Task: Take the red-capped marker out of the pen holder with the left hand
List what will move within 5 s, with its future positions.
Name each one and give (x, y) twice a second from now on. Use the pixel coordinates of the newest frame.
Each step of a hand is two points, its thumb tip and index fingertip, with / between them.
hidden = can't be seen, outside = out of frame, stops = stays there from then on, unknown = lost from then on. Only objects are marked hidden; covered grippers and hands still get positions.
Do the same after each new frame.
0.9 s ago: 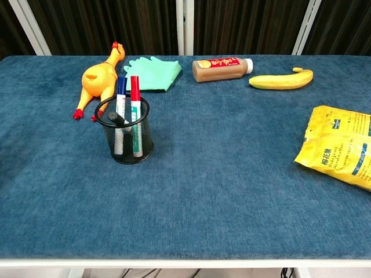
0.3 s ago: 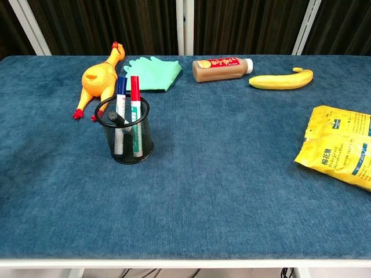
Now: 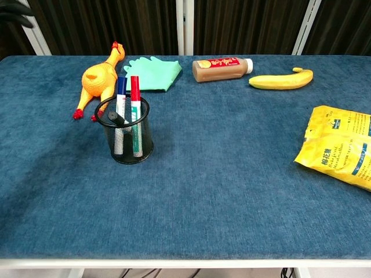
red-capped marker: (136, 116) (136, 116) (136, 116) (136, 116) (136, 116) (136, 116) (137, 115) (138, 108) (123, 81) (76, 35) (40, 85)
left robot hand: (0, 63)/(32, 27) (79, 77)/(120, 27) (126, 96)/(156, 63) (125, 95)/(146, 77) (129, 88)/(141, 79) (129, 88)/(139, 81) (130, 87)/(138, 81) (130, 79)/(137, 73) (123, 64)/(132, 56) outside (25, 49)/(37, 35)

